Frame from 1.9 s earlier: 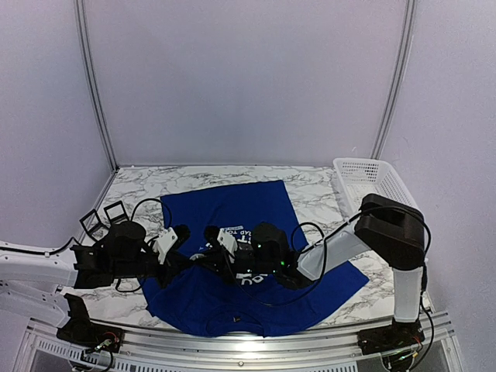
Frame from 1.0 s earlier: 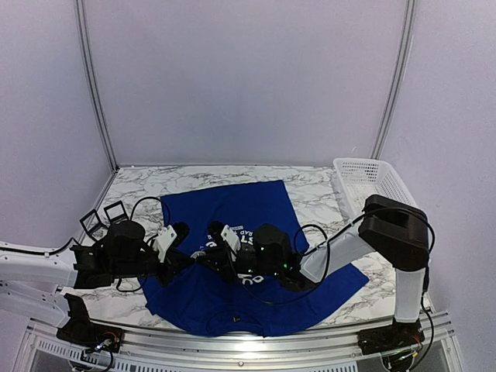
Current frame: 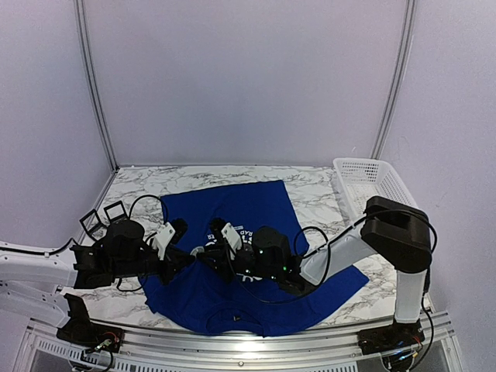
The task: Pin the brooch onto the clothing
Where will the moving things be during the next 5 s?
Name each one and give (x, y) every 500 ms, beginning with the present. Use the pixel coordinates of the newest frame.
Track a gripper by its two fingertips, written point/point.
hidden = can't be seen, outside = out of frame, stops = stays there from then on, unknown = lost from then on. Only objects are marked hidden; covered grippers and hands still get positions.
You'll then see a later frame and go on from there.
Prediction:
blue printed T-shirt: (243, 262) (243, 262) (243, 262) (243, 263) (243, 263) (243, 262) (244, 255) (244, 251) stops
round badge brooch: (198, 252) (198, 253) (200, 261) hidden hidden (204, 278) (202, 260) stops
robot's left gripper: (193, 259)/(193, 259) (192, 259)/(192, 259) (202, 274)/(202, 274) (193, 275)/(198, 295) (187, 265)/(193, 290) (165, 216)/(179, 223) (185, 191)/(197, 199) (175, 174)/(189, 186) (173, 210)/(187, 216) (155, 246)/(171, 250) (85, 227)/(106, 215)
robot's right gripper: (200, 253)/(203, 250) (206, 254)/(212, 246) (229, 232)/(237, 223) (254, 237)/(264, 228) (280, 222)/(287, 218) (282, 223)/(284, 223) (300, 212)/(302, 212) (300, 195)/(302, 195) (273, 240)/(273, 240) (281, 256)/(281, 256) (276, 236)/(281, 233)

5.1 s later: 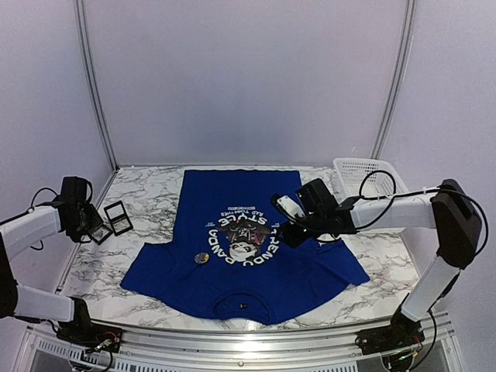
robot's left gripper: (81, 231)/(96, 220) (85, 232)/(99, 222) (90, 237)/(103, 230) (91, 234)/(101, 229) (92, 233)/(101, 229) (91, 229)/(100, 224) (93, 230)/(101, 225) (103, 221)/(112, 216) (129, 204)/(139, 200) (199, 192)/(209, 197) (234, 198)/(242, 208)
robot's right gripper: (276, 237)/(281, 233) (277, 235)/(282, 232) (277, 236)/(282, 233) (277, 237)/(282, 234) (277, 237)/(281, 234) (277, 237)/(281, 234) (277, 237)/(281, 234) (275, 235)/(280, 232) (272, 223)/(277, 221) (272, 197)/(276, 195) (260, 187)/(264, 186)

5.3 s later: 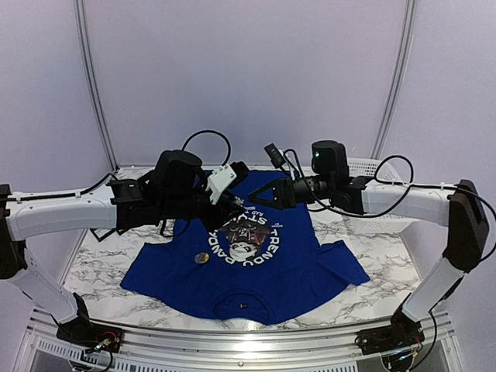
ornate gold and silver brooch: (239, 202) (237, 201) (235, 203) (245, 199) (259, 193) (265, 186) (266, 184) (264, 187) (261, 193) (276, 166) (288, 156)
robot's left gripper: (235, 199)/(243, 210) (234, 199)/(242, 209) (235, 200)/(242, 212) (227, 194)/(243, 217) (225, 197)/(238, 217) (243, 188)/(254, 201) (252, 191)/(261, 200) (247, 183)/(257, 190) (241, 173)/(251, 178) (225, 169)/(233, 194) (263, 158)/(267, 177)
robot's right gripper: (249, 199)/(250, 198) (241, 204)/(242, 203) (238, 204)/(238, 204) (241, 208)/(241, 208) (264, 197)/(264, 197) (270, 185)/(270, 185) (268, 189)/(268, 189) (265, 193)/(265, 193) (262, 200)/(262, 200) (283, 170)/(283, 170) (297, 158)/(297, 158)

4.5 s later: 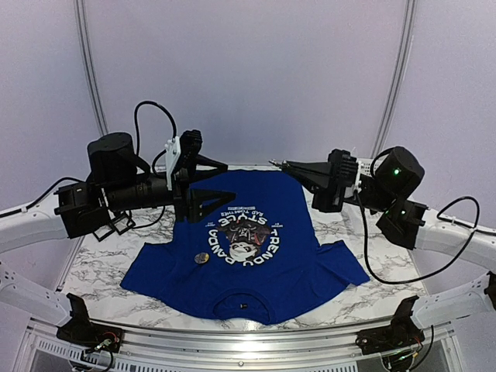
ornate gold and silver brooch: (277, 164) (289, 156) (289, 155) (290, 155) (285, 156) (264, 160) (253, 167) (256, 177) (258, 184) stops
robot's left gripper: (227, 169)/(235, 195) (264, 155)/(269, 176) (286, 153)/(289, 167) (290, 161)/(291, 167) (290, 163)/(290, 164) (245, 152)/(245, 152) (249, 178)/(249, 178) (250, 185)/(250, 185) stops
robot's right gripper: (283, 168)/(283, 168) (298, 158)/(298, 158) (298, 158)/(298, 158) (297, 158)/(297, 158) (296, 159)/(296, 158) (300, 131)/(304, 113) (273, 156)/(278, 157) (268, 166)/(270, 170) (258, 174)/(259, 177) (256, 175)/(256, 177) (254, 179)/(254, 180)

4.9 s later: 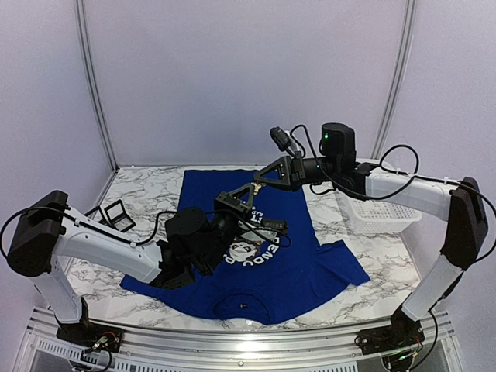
ornate gold and silver brooch: (257, 187) (256, 189) (255, 189) (256, 185) (259, 179) (262, 173) (259, 175) (257, 177) (255, 176) (253, 175) (256, 171)
robot's left gripper: (252, 187)/(252, 187) (252, 188)/(252, 188) (252, 189)/(252, 189) (252, 186)/(252, 191) (247, 176)/(252, 203) (234, 149)/(252, 177) (247, 170)/(254, 178) (250, 174)/(252, 176) (253, 177)/(253, 177) (247, 181)/(247, 181) (252, 171)/(252, 171)
robot's right gripper: (254, 179)/(254, 179) (254, 184)/(254, 184) (254, 183)/(254, 183) (253, 180)/(253, 180) (255, 177)/(255, 177) (263, 164)/(263, 164) (260, 166)/(260, 166) (257, 168)/(257, 168) (255, 169)/(255, 169) (285, 158)/(283, 146) (274, 177)/(268, 162)

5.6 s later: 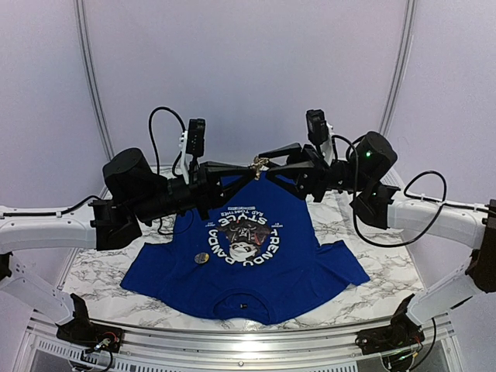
ornate gold and silver brooch: (259, 166) (259, 166) (260, 166) (254, 160) (255, 163) (256, 162) (257, 160) (256, 161) (235, 262) (211, 266) (209, 267)
robot's left gripper: (254, 173)/(254, 173) (255, 174)/(255, 174) (255, 174)/(255, 174) (246, 164)/(246, 164) (249, 172)/(249, 172) (253, 171)/(253, 171) (253, 169)/(253, 169) (251, 165)/(253, 168) (237, 179)/(246, 186) (202, 231)/(212, 232) (185, 259)/(192, 259)
robot's right gripper: (266, 173)/(260, 160) (262, 170)/(260, 165) (261, 171)/(258, 165) (268, 187)/(263, 166) (272, 158)/(270, 147) (261, 164)/(258, 155) (257, 165)/(256, 163) (256, 163)/(256, 163) (269, 170)/(269, 170) (260, 218)/(261, 217) (209, 248)/(211, 245)

